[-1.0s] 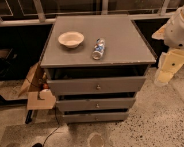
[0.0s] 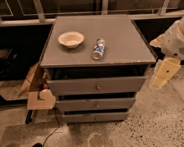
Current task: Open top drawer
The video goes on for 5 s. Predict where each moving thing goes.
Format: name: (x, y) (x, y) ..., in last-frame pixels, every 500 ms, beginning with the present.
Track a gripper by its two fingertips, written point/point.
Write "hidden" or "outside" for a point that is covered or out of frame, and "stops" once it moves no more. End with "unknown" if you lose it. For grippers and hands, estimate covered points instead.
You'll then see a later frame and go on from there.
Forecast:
robot gripper: (150, 44)/(153, 88) (145, 50)/(147, 92) (141, 57)/(142, 96) (137, 62)/(137, 99) (134, 66)/(134, 102) (131, 70)/(129, 102) (130, 71)/(128, 102) (129, 70)/(127, 100) (128, 69)/(126, 99) (126, 69)/(124, 97) (124, 70)/(123, 97)

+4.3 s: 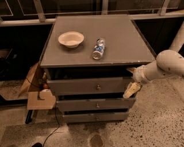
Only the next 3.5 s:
gray drawer with metal knob: (97, 84) (97, 84) (97, 84) (97, 84) (97, 85) (98, 86) (98, 87) (98, 90)
robot gripper: (126, 69)/(124, 97) (125, 70)/(123, 97) (123, 71)/(122, 98) (123, 72)/(122, 98) (125, 73)/(124, 99) (127, 75)/(127, 101) (129, 77)/(130, 102) (131, 81)/(135, 104)

